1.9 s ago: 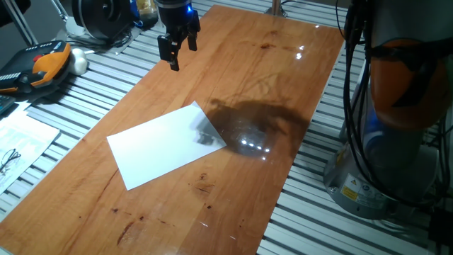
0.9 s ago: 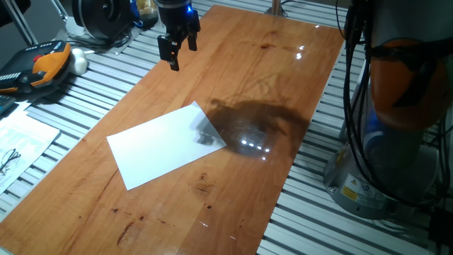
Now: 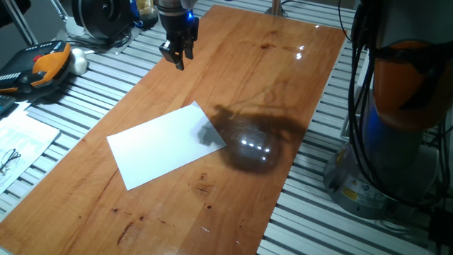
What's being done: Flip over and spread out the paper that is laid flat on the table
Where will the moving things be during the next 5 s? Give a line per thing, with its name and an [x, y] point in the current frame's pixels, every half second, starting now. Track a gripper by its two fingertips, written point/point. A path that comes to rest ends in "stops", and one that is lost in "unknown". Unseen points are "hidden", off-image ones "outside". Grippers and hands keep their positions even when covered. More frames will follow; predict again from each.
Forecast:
gripper: [180, 67]/[189, 56] [182, 66]/[184, 63] [185, 71]/[185, 71] [188, 83]/[188, 83] [188, 91]/[188, 91] [190, 95]/[190, 95] [192, 97]/[192, 97] [194, 97]/[194, 97] [192, 99]/[196, 96] stops

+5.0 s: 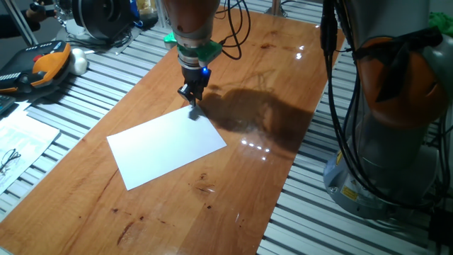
white paper sheet: [164, 145] [164, 145] [164, 145] [164, 145] [164, 145] [164, 144] [164, 143] [165, 142] [167, 138] [173, 132] [179, 124]
gripper: [192, 103]/[197, 98] [192, 104]/[197, 99] [192, 105]/[198, 100] [192, 106]/[198, 101] [192, 106]/[197, 101] [194, 104]/[195, 103] [194, 103]/[194, 103] [193, 99]/[193, 99] [189, 90]/[189, 90] [189, 80]/[189, 80] [191, 66]/[191, 66]

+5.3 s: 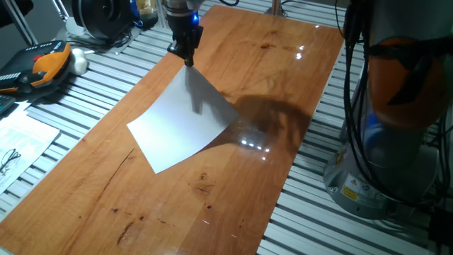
white paper sheet: [182, 121] [183, 121] [191, 118] [197, 117] [198, 117] [199, 117] [201, 112] [206, 101] [214, 75] [226, 57] [232, 53]
gripper: [189, 63]/[189, 63] [189, 60]/[189, 60] [194, 58]/[194, 58] [197, 57]/[197, 57] [197, 57]/[197, 57] [198, 57]/[198, 57] [198, 56]/[198, 56] [198, 37]/[198, 37] [203, 13]/[203, 13] outside outside

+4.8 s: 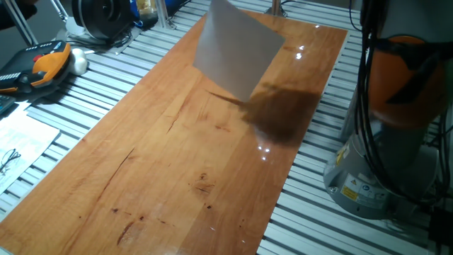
white paper sheet: [236, 49] [224, 58] [217, 62] [234, 53] [239, 52] [236, 52] [239, 50] [216, 61] [204, 75] [202, 85] [203, 93]
gripper: outside [209, 1]/[209, 1] [212, 2]/[212, 2] outside outside outside outside [205, 8]/[205, 8] [194, 30]/[194, 30] [190, 47]/[190, 47] [191, 54]/[191, 54]

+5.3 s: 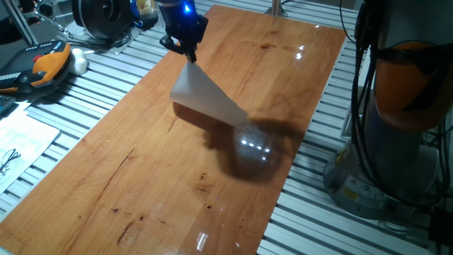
white paper sheet: [203, 98] [205, 99] [207, 100] [208, 102] [207, 103] [206, 107] [205, 112] [206, 116] [206, 120] stops
gripper: [192, 58]/[192, 58] [194, 68]/[194, 68] [194, 69]/[194, 69] [194, 70]/[194, 70] [194, 70]/[194, 70] [190, 74]/[190, 74] [186, 83]/[186, 83] [181, 97]/[181, 97] [181, 106]/[181, 106] [181, 117]/[181, 117] [182, 119]/[182, 119]

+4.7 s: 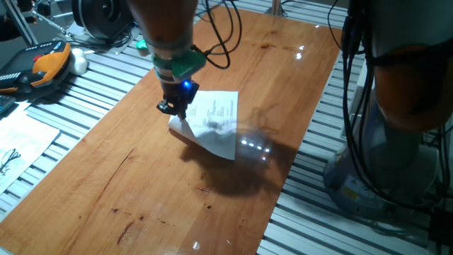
gripper: [181, 115]/[181, 115] [181, 114]/[181, 114] [182, 118]/[182, 118] [182, 122]/[182, 122] [183, 126]/[184, 125] [178, 129]/[188, 123] [172, 120]/[191, 107] [176, 109]/[190, 99] [185, 97]/[189, 93] [195, 79]/[195, 79] [199, 69]/[199, 69]

